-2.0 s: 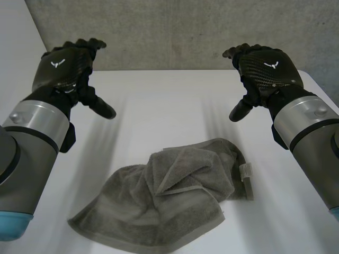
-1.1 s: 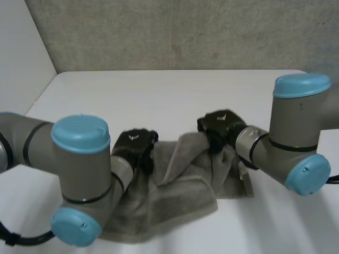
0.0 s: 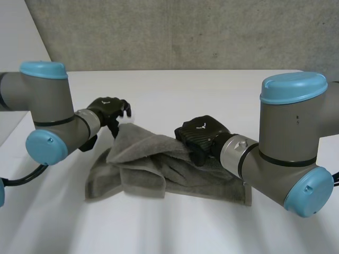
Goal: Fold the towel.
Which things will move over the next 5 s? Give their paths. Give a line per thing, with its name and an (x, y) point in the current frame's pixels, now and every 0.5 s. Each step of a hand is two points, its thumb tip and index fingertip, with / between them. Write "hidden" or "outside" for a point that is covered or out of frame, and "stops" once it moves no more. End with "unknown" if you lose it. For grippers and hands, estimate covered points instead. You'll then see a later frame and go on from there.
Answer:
grey towel: (164, 169) (164, 169) (166, 170) (167, 169) (171, 159) (177, 142) (165, 97) (162, 136) (168, 157) (169, 160) (172, 163)
left robot hand: (117, 138)/(129, 115) (118, 169)/(129, 132) (126, 177)/(138, 139) (127, 173)/(141, 139) (127, 138)/(136, 113) (112, 125)/(125, 98) (94, 83)/(106, 57) (101, 167)/(120, 136) (104, 192)/(124, 159) (103, 192)/(124, 158) (101, 191)/(122, 157)
right robot hand: (199, 164)/(179, 139) (203, 165)/(184, 141) (203, 170)/(185, 146) (213, 161)/(197, 139) (220, 148)/(203, 125) (233, 135)/(208, 107) (228, 94)/(207, 61) (228, 153)/(200, 120) (229, 163)/(202, 133) (224, 168)/(200, 143) (225, 170)/(203, 150)

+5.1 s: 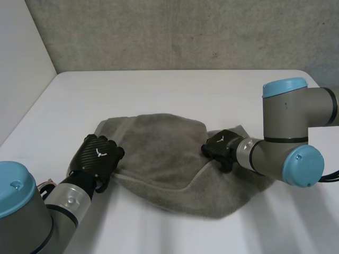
grey towel: (172, 164) (173, 166) (177, 164) (192, 158) (189, 136) (165, 106) (173, 96) (174, 85) (175, 131) (179, 143) (176, 140)
left robot hand: (100, 191)/(121, 157) (100, 192)/(121, 158) (96, 190)/(116, 157) (88, 186)/(105, 155) (66, 155)/(85, 117) (39, 77)/(57, 29) (71, 74)/(81, 46) (66, 103)/(75, 75) (70, 148)/(85, 120) (81, 134)/(96, 107) (94, 131)/(107, 99)
right robot hand: (226, 170)/(204, 151) (228, 175)/(207, 157) (239, 174)/(217, 157) (273, 150)/(255, 132) (310, 121)/(297, 99) (315, 68)/(303, 42) (281, 67)/(264, 38) (280, 97)/(262, 66) (280, 147)/(257, 119) (274, 132)/(252, 107) (262, 134)/(245, 106)

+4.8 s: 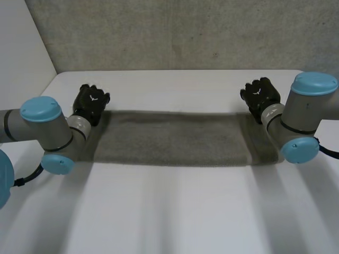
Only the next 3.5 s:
grey towel: (177, 139) (175, 141) (192, 144) (223, 149) (198, 149) (187, 150) (178, 151) (169, 150)
left robot hand: (95, 124)/(108, 99) (93, 141)/(107, 100) (91, 150)/(106, 99) (95, 146)/(110, 94) (124, 139)/(143, 84) (151, 138)/(175, 86) (135, 125)/(149, 66) (123, 112)/(124, 51)
right robot hand: (260, 122)/(243, 96) (265, 152)/(249, 122) (292, 158)/(279, 125) (324, 137)/(316, 101) (248, 146)/(232, 110) (237, 173)/(217, 137) (201, 139)/(182, 107) (179, 146)/(159, 108)

